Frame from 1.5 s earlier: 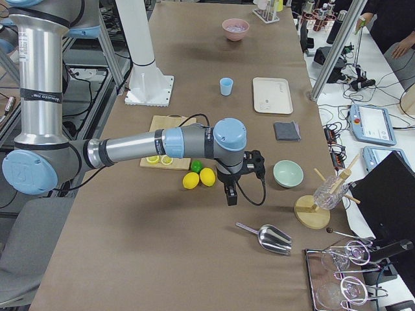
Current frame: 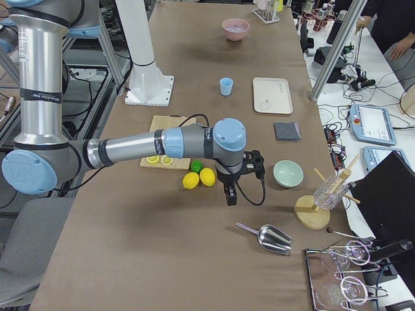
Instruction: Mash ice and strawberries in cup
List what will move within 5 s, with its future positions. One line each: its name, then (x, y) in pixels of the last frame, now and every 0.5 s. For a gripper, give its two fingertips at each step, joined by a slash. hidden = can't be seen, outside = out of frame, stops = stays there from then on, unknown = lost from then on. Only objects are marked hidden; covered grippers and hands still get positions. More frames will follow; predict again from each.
robot's left gripper: outside outside outside outside outside outside/(233, 1) (237, 6)/(234, 12) (238, 17)/(235, 22) (238, 23)/(235, 28) (237, 26)/(234, 31) (237, 27)/(234, 33)
robot's right gripper: (226, 179)/(230, 202) (226, 180)/(230, 202) (226, 180)/(230, 202) (225, 179)/(229, 202) (224, 179)/(228, 202) (221, 181)/(225, 203) (219, 181)/(224, 204) stops

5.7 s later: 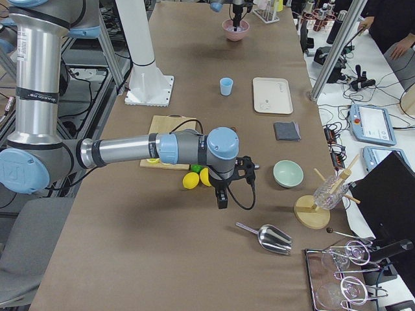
clear ice cube: (236, 29) (237, 27) (238, 26) (239, 24) (233, 40) (227, 57) (224, 72) (225, 79) (227, 82) hidden hidden
robot's left gripper: (237, 28)/(234, 33) (236, 30)/(235, 33) (237, 29)/(235, 32) (239, 24)/(237, 26) (238, 35)/(238, 37) (229, 55)/(229, 58) (222, 72)/(222, 76) (225, 76)/(225, 80) (227, 78)/(226, 82) (230, 69)/(230, 76) (241, 49)/(237, 57)

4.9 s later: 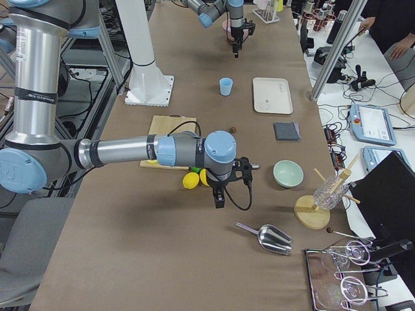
robot's left gripper: (239, 52)/(236, 60) (243, 31)/(238, 37) (238, 19)/(235, 26) (235, 20)/(233, 27) (235, 24)/(233, 30) (234, 26)/(232, 32) (233, 27)/(232, 33) (233, 28)/(231, 34) (233, 31)/(232, 33) (234, 29)/(233, 31) (238, 21)/(238, 22)

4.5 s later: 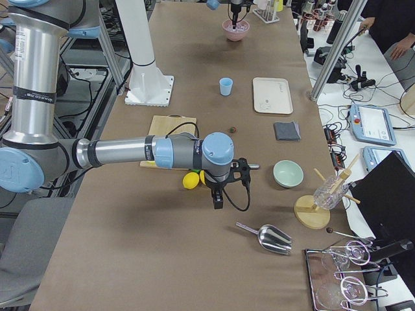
small red strawberry: (233, 130) (233, 130) (233, 130) hidden hidden hidden (233, 130) (233, 130) (233, 130) (233, 127) (234, 115)
clear ice cube: (234, 29) (239, 27) (240, 35) (234, 60) hidden hidden hidden hidden hidden hidden hidden
robot's left gripper: (234, 29)/(233, 31) (238, 21)/(238, 22) (238, 37)/(238, 39) (232, 61)/(232, 63) (230, 75)/(230, 77) (227, 78)/(228, 80) (229, 68)/(230, 75) (233, 54)/(234, 61) (234, 45)/(234, 52) (235, 39)/(235, 46) (236, 36)/(237, 44)
robot's right gripper: (214, 181)/(217, 204) (214, 181)/(217, 203) (216, 179)/(220, 201) (227, 167)/(233, 188) (232, 152)/(239, 172) (234, 138)/(240, 156) (235, 120)/(239, 136) (231, 114)/(235, 128) (233, 121)/(237, 133) (233, 126)/(235, 136) (233, 125)/(234, 130)

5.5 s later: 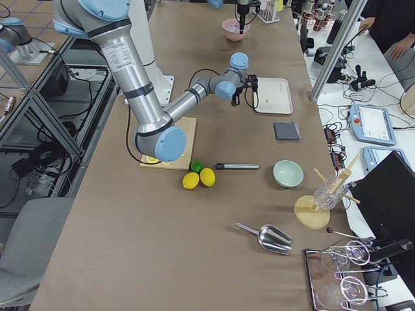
small red strawberry: (234, 104) (230, 89) (226, 77) (226, 79) (226, 80) hidden hidden hidden hidden hidden hidden
robot's left gripper: (241, 28)/(240, 36) (243, 22)/(241, 30) (246, 19)/(244, 27) (246, 15)/(243, 23) (245, 15)/(243, 23) (246, 13)/(244, 21) (246, 9)/(245, 17) (247, 5)/(246, 13) stops
robot's right gripper: (234, 101)/(235, 106) (230, 79)/(231, 84) (226, 74)/(226, 78) (225, 75)/(226, 80) (227, 77)/(227, 81) (227, 74)/(227, 84) (235, 82)/(236, 95) (245, 110)/(248, 124) (247, 136)/(251, 151) (249, 156)/(252, 171) (249, 156)/(251, 170)

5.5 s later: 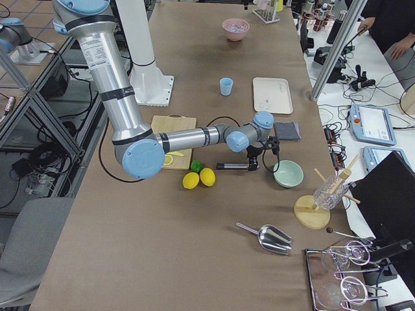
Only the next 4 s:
steel muddler with black tip: (238, 167) (242, 155) (245, 143) (246, 111) (243, 77) (238, 63) (234, 54) (233, 60) (233, 66)
robot's right gripper: (249, 158)/(250, 171) (249, 164)/(250, 169) (255, 152)/(256, 156) (258, 104)/(260, 109) (256, 55)/(259, 59) (245, 40)/(248, 44) (240, 45)/(243, 48) (241, 51)/(243, 54) (238, 56)/(240, 59)

